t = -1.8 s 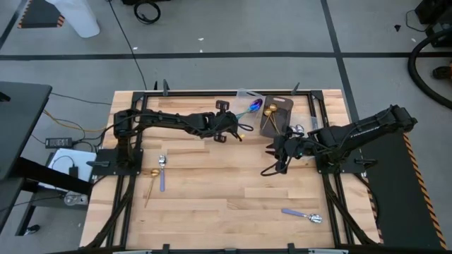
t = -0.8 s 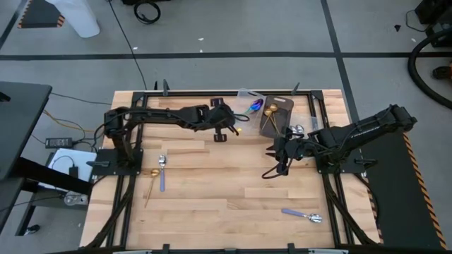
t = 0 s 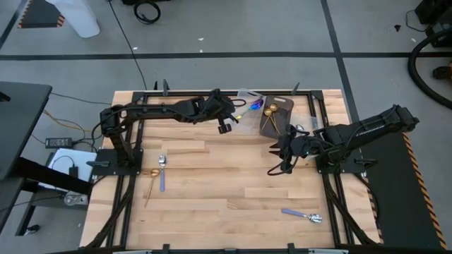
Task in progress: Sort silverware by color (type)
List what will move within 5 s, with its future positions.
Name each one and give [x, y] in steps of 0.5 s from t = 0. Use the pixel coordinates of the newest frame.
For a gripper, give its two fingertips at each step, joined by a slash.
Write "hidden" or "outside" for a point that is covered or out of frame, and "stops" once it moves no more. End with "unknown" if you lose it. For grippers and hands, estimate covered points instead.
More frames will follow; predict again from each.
robot's left gripper: [232, 110]/[232, 111] [232, 114]/[232, 115] [232, 115]/[233, 116] [232, 115]/[233, 116] [228, 117]/[230, 122] [208, 154]/[211, 158] [191, 178]/[195, 182] [174, 185]/[178, 189] [161, 191]/[166, 194] [149, 188]/[154, 190] [147, 185]/[152, 187]
robot's right gripper: [269, 152]/[270, 148] [272, 153]/[273, 149] [272, 153]/[273, 148] [271, 153]/[272, 149] [272, 153]/[272, 149] [272, 160]/[272, 156] [267, 155]/[267, 151] [257, 142]/[258, 137] stops

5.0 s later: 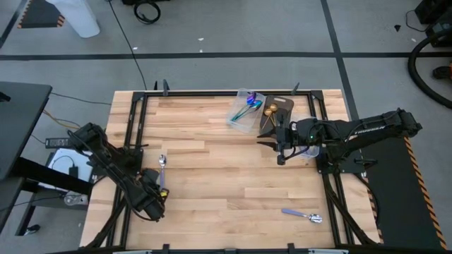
gold spoon: hidden hidden [154, 186] [160, 183] [186, 169] [212, 155] [234, 142] [240, 139] [241, 140] [244, 136] [254, 120]
robot's left gripper: [147, 185]/[152, 187] [149, 185]/[153, 187] [151, 187]/[152, 187] [158, 184]/[159, 184] [188, 172]/[189, 173] [217, 157]/[217, 158] [235, 142]/[236, 143] [242, 138]/[242, 139] [242, 139]/[242, 140] [238, 131]/[242, 139] [236, 128]/[240, 136]
robot's right gripper: [257, 143]/[257, 138] [257, 142]/[257, 138] [257, 143]/[257, 138] [258, 143]/[258, 138] [260, 139]/[261, 135] [260, 140]/[260, 136] [255, 145]/[256, 138] [240, 148]/[241, 140] [237, 143]/[237, 141] [240, 138]/[240, 137] [252, 118]/[253, 117]

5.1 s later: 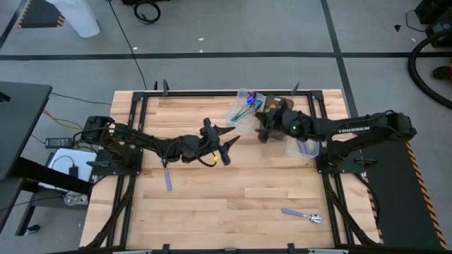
gold spoon: [256, 116] [267, 107] [268, 112] [269, 117] [270, 120] hidden hidden [271, 121] stops
robot's right gripper: [254, 114]/[255, 113] [269, 108]/[270, 108] [273, 116]/[274, 116] [274, 121]/[275, 120] [274, 121]/[277, 120] [266, 121]/[269, 118] [257, 134]/[259, 130] [259, 160]/[260, 155] [268, 181]/[268, 176] [285, 207]/[285, 202] [296, 218]/[296, 212]

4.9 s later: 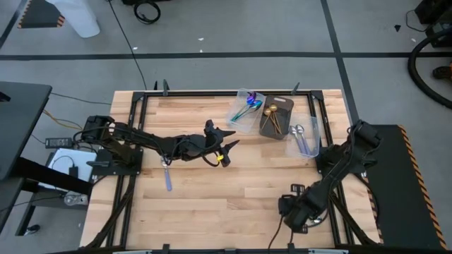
silver spoon with lavender handle: [302, 215] hidden hidden hidden hidden [296, 188] [286, 175] [278, 163] [275, 159] [272, 153] [270, 151]
robot's left gripper: [236, 133]/[240, 141] [236, 132]/[240, 141] [236, 133]/[240, 141] [236, 133]/[240, 141] [236, 133]/[240, 141] [236, 133]/[240, 141] [241, 141]/[243, 149] [257, 151]/[259, 159] [264, 158]/[266, 165] [266, 156]/[268, 163] [267, 156]/[268, 162]
robot's right gripper: [293, 216]/[293, 210] [302, 220]/[302, 214] [303, 219]/[303, 214] [302, 217]/[302, 214] [304, 207]/[304, 204] [296, 189]/[295, 187] [286, 169]/[284, 168] [278, 162]/[276, 162] [276, 158]/[274, 158] [273, 152]/[271, 152] [269, 149]/[267, 149]

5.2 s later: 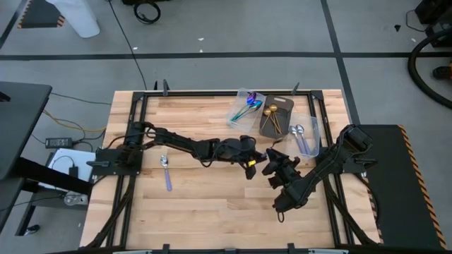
robot's left gripper: [267, 158]/[267, 159] [268, 157]/[268, 159] [268, 154]/[268, 155] [268, 154]/[269, 155] [271, 155]/[271, 157] [274, 159]/[274, 161] [274, 155]/[274, 157] [269, 150]/[269, 152] [267, 146]/[268, 148] stops
robot's right gripper: [270, 149]/[268, 149] [270, 153]/[266, 153] [273, 161]/[271, 157] [272, 161]/[276, 154] [275, 160]/[280, 152] [274, 159]/[279, 151] [277, 156]/[282, 148] [269, 170]/[271, 161] [277, 157]/[279, 149] [274, 158]/[274, 149] [268, 153]/[268, 143]

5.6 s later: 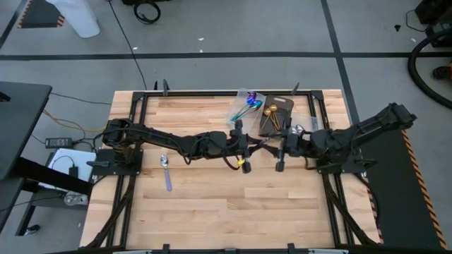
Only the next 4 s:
silver spoon with lavender handle: [264, 142] [258, 131] [255, 130] [255, 130] [255, 129] [260, 125] [275, 120] [288, 122] [296, 129]
robot's left gripper: [266, 142]/[267, 144] [260, 131]/[261, 133] [255, 128]/[257, 130] [255, 128]/[257, 130] [253, 125]/[258, 132] stops
robot's right gripper: [257, 143]/[259, 135] [254, 134]/[257, 128] [252, 132]/[254, 127] [252, 129]/[253, 126] [251, 130]/[253, 127] [257, 125]/[258, 122] [269, 117]/[272, 114] [280, 117]/[282, 115] [288, 124]/[290, 122]

